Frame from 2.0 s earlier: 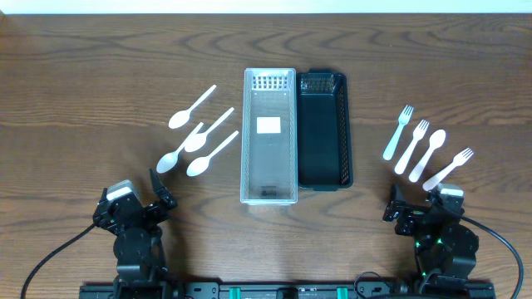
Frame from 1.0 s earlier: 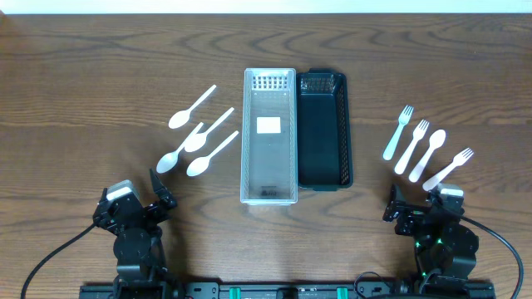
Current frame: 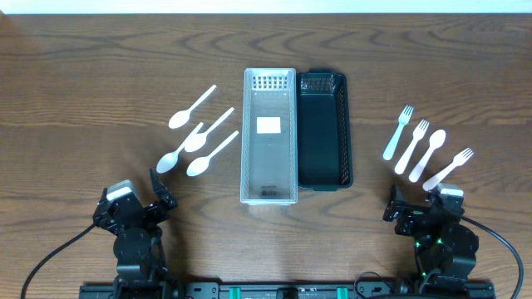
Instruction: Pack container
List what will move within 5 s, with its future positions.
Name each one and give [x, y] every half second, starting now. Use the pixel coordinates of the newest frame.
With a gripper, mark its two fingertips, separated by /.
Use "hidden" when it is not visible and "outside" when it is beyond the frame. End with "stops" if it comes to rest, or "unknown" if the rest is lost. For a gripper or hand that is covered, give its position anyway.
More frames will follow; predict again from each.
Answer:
white plastic fork: [448, 169] [448, 169] [448, 169] [448, 169] [448, 169] [449, 170] [452, 174] [441, 166] [381, 113] [333, 134] [323, 138]
robot's left gripper: [108, 189]/[151, 172] [113, 187]/[155, 171] [153, 178]/[193, 174] [150, 136]/[193, 132] [161, 141]/[200, 139] stops
robot's right gripper: [394, 185]/[435, 191] [390, 184]/[429, 191] [387, 164]/[422, 169] [428, 107]/[467, 127] [448, 147]/[472, 169] [449, 164]/[466, 179] [455, 169]/[461, 175] [453, 170]/[453, 171] [359, 100]/[359, 100] [314, 127]/[331, 127] [422, 95]/[453, 107]

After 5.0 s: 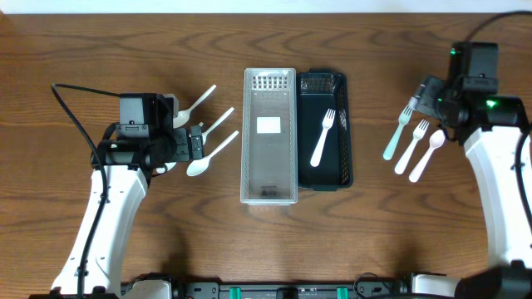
white plastic spoon with wide handle: [427, 155] [427, 155] [427, 157] [405, 156] [352, 150] [317, 152] [321, 156] [329, 157] stops
white plastic fork: [412, 147] [412, 147] [412, 147] [412, 147] [412, 147] [412, 147] [412, 147] [412, 147] [416, 148] [365, 100] [320, 126]
robot's right gripper: [422, 95]/[453, 107] [422, 140]/[445, 153] [426, 152]/[428, 154] [424, 118]/[425, 119] [314, 115]/[315, 115] [361, 78]/[396, 84] [416, 124]/[438, 136] [408, 142]/[421, 150] [416, 146]/[418, 147] [370, 76]/[372, 76] [308, 124]/[327, 123]

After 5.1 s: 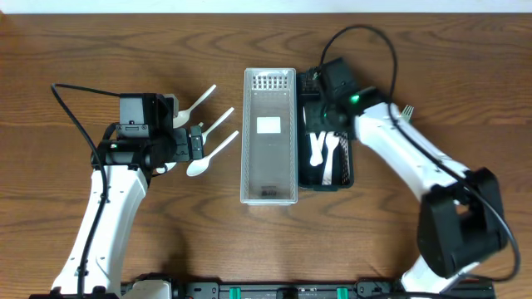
light teal plastic fork: [398, 133] [398, 133] [399, 133] [400, 134] [375, 110] [338, 118] [326, 134] stops
robot's left gripper: [161, 141]/[200, 139] [161, 141]/[200, 139] [161, 141]/[200, 139] [161, 141]/[200, 139] [161, 141]/[200, 139] [161, 142]/[200, 139] [164, 160]/[203, 154] [191, 129]/[219, 144] [190, 136]/[224, 153] [189, 132]/[219, 149] [204, 143]/[221, 161]
robot's right gripper: [309, 118]/[333, 117] [419, 88]/[443, 99] [397, 121]/[415, 130] [402, 129]/[403, 130] [385, 84]/[386, 84] [316, 124]/[340, 124] [412, 69]/[454, 85] [453, 89]/[490, 114] stops

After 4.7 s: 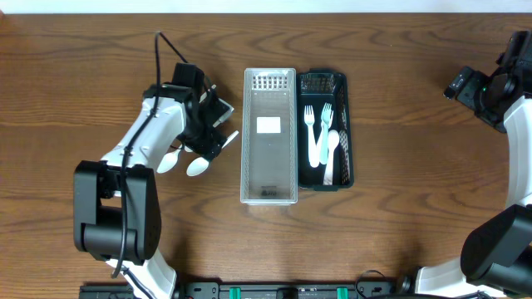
white plastic spoon: [212, 154] [212, 154] [212, 154] [212, 154] [213, 158] [215, 164] [215, 164] [215, 164] [216, 164] [214, 161] [239, 146]
robot's left gripper: [195, 136]/[217, 153] [206, 148]/[223, 166] [211, 151]/[223, 164] [209, 152]/[224, 168] [210, 158]/[222, 169] [211, 162]/[212, 162] [205, 131]/[208, 134] [206, 153]/[220, 164] [215, 162]/[227, 173] [218, 170]/[219, 170] [218, 120]/[219, 121]

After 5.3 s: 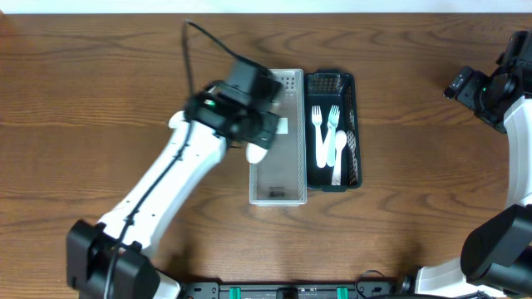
white plastic spoon: [266, 133] [282, 150] [283, 150] stops
white plastic spoon: hidden hidden [208, 131] [209, 132] [213, 137] [210, 137] [267, 118] [267, 147] [267, 153] stops
robot's left gripper: [267, 125]/[268, 126] [244, 118]/[270, 128] [193, 106]/[216, 120] [208, 125]/[222, 140] [215, 135]/[217, 137] [211, 131]/[211, 132] [268, 114]/[269, 114] [218, 108]/[251, 115] [147, 127]/[178, 137] [164, 141]/[184, 151] [173, 146]/[186, 153]

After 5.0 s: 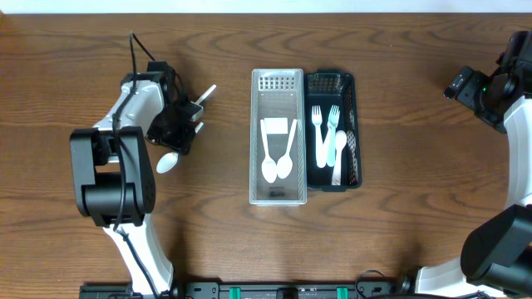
white plastic spoon: [179, 149] [187, 156] [225, 150] [263, 144] [278, 141] stops
white plastic spoon: [191, 108] [191, 108] [191, 108] [191, 108] hidden [191, 108] [191, 108] [193, 109] [209, 115] [244, 125] [280, 134]
robot's left gripper: [173, 146]/[186, 153] [186, 161]/[187, 162] [244, 114]/[245, 114] [263, 128]/[282, 134] [178, 79]/[205, 88] [169, 98]/[191, 108] [172, 101]/[193, 112] [180, 105]/[198, 116] [190, 121]/[197, 125] [214, 117]/[215, 117] [293, 120]/[295, 120]

